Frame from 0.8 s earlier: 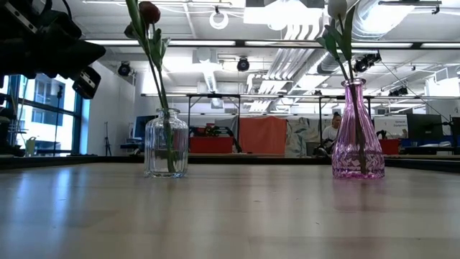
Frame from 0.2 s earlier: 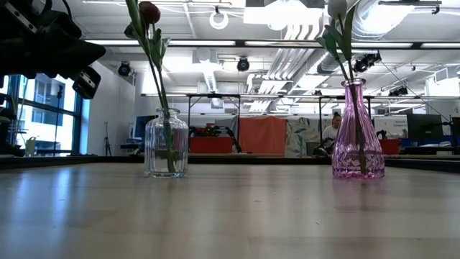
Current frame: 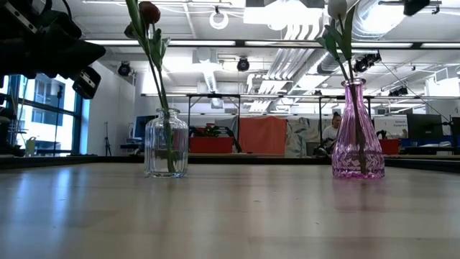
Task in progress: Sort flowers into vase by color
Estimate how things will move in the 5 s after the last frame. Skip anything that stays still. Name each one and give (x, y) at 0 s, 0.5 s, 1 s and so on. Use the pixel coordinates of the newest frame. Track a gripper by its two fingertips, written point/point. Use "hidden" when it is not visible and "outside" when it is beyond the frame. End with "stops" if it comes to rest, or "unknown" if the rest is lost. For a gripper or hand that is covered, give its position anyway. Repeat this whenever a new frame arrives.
robot's left gripper: (105, 53)/(105, 53) (105, 53)/(105, 53) (105, 53)/(105, 53) (105, 53)/(105, 53) (105, 53)/(105, 53) (105, 53)/(105, 53) (100, 43)/(100, 43) (99, 43)/(99, 43) (105, 52)/(105, 52) stops
robot's right gripper: outside outside (380, 11)/(380, 11) (369, 56)/(369, 56) (360, 64)/(360, 64) stops

